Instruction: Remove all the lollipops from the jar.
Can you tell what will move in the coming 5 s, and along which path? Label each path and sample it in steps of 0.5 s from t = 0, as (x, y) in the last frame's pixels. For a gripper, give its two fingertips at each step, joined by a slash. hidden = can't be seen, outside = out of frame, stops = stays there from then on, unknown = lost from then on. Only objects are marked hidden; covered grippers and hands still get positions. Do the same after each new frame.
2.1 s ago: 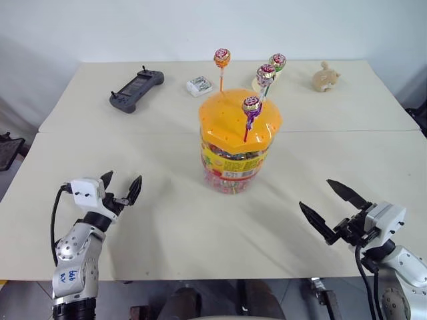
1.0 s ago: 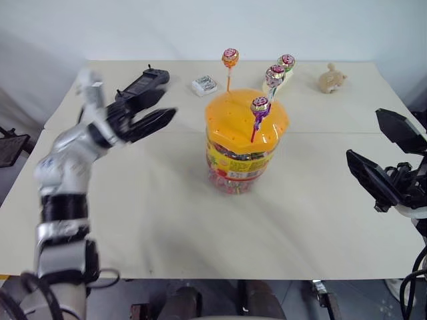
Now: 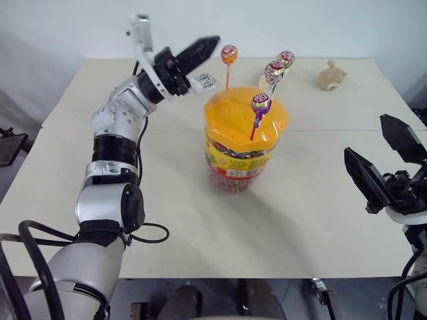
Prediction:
orange lollipop: (229, 65) (237, 65) (231, 64) (222, 24) (156, 93) (98, 203) (85, 215) (79, 216) stops
purple lollipop: (260, 114) (268, 114) (262, 114) (264, 114) (255, 115) (253, 116) (257, 118) (251, 117) (252, 118) (232, 100) (155, 111)
green lollipop: (282, 71) (290, 72) (283, 71) (284, 71) (276, 73) (276, 74) (280, 76) (273, 74) (271, 73) (285, 77) (302, 84)
white and maroon lollipop: (272, 83) (282, 83) (275, 83) (276, 84) (270, 85) (268, 86) (272, 87) (265, 86) (264, 86) (269, 89) (276, 95)
candy jar with orange lid: (244, 139) (251, 139) (246, 139) (247, 139) (242, 139) (240, 140) (244, 142) (238, 141) (238, 140) (244, 141) (252, 143)
left gripper: (218, 36)/(220, 39) (174, 82)/(177, 87) (230, 65)/(241, 73) (223, 20)/(225, 23) (153, 89)/(157, 90) (100, 201)/(103, 203) (55, 163)/(71, 179) (200, 118)/(200, 153) (252, 120)/(251, 145) (239, 105)/(241, 111) (165, 115)/(168, 118)
right gripper: (346, 148)/(381, 115) (340, 147)/(372, 114) (337, 149)/(369, 115) (338, 149)/(370, 116) (326, 172)/(348, 135) (312, 203)/(323, 160) (342, 174)/(361, 126) (365, 159)/(390, 119) (349, 182)/(372, 140) (344, 191)/(361, 145) (337, 207)/(341, 153)

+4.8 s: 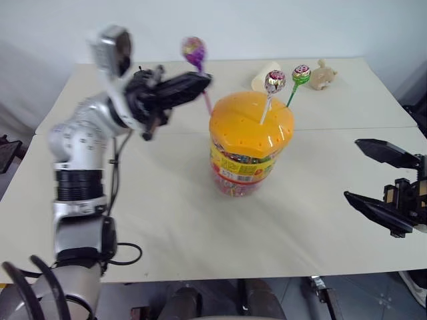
orange lollipop: (77, 215) (85, 210) (86, 211) (83, 212) (75, 218) (77, 217) (82, 215) (77, 217) (75, 218) (80, 215) (79, 215)
purple lollipop: (199, 70) (89, 173) (63, 232) (77, 241) (73, 248) (75, 247) (79, 243) (75, 246) (73, 247) (77, 244) (76, 245)
green lollipop: (298, 83) (309, 86) (310, 87) (307, 86) (297, 83) (336, 94) (386, 108) (380, 172) (378, 193) (384, 198) (381, 197)
white and maroon lollipop: (272, 94) (283, 96) (285, 97) (282, 96) (272, 94) (274, 96) (280, 98) (272, 96) (267, 95) (278, 96) (308, 61)
candy jar with orange lid: (249, 143) (257, 144) (258, 145) (255, 144) (247, 143) (250, 144) (256, 145) (249, 144) (245, 143) (253, 145) (254, 143)
left gripper: (209, 75)/(212, 79) (98, 174)/(101, 177) (67, 230)/(70, 233) (53, 180)/(71, 197) (117, 137)/(130, 167) (147, 138)/(155, 172) (163, 149)/(167, 185) (168, 150)/(170, 188) (157, 130)/(163, 164) (148, 126)/(154, 156) (147, 126)/(152, 159)
right gripper: (344, 193)/(354, 141) (327, 228)/(322, 169) (316, 237)/(307, 181) (305, 166)/(315, 129) (286, 110)/(306, 90) (325, 107)/(337, 97) (378, 116)/(380, 113) (368, 159)/(376, 150) (338, 150)/(350, 132) (256, 128)/(262, 105) (276, 76)/(279, 72)

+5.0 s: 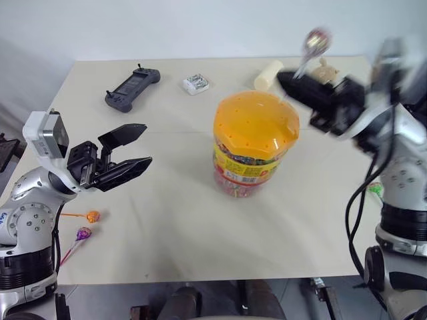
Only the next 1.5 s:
white and maroon lollipop: (308, 61) (361, 139) (386, 197) (384, 203)
left gripper: (147, 126)/(152, 159) (166, 146)/(169, 182) (174, 159)/(175, 197) (150, 157)/(158, 188)
right gripper: (276, 76)/(279, 72) (343, 148)/(346, 145) (375, 197)/(383, 188) (354, 181)/(370, 151)

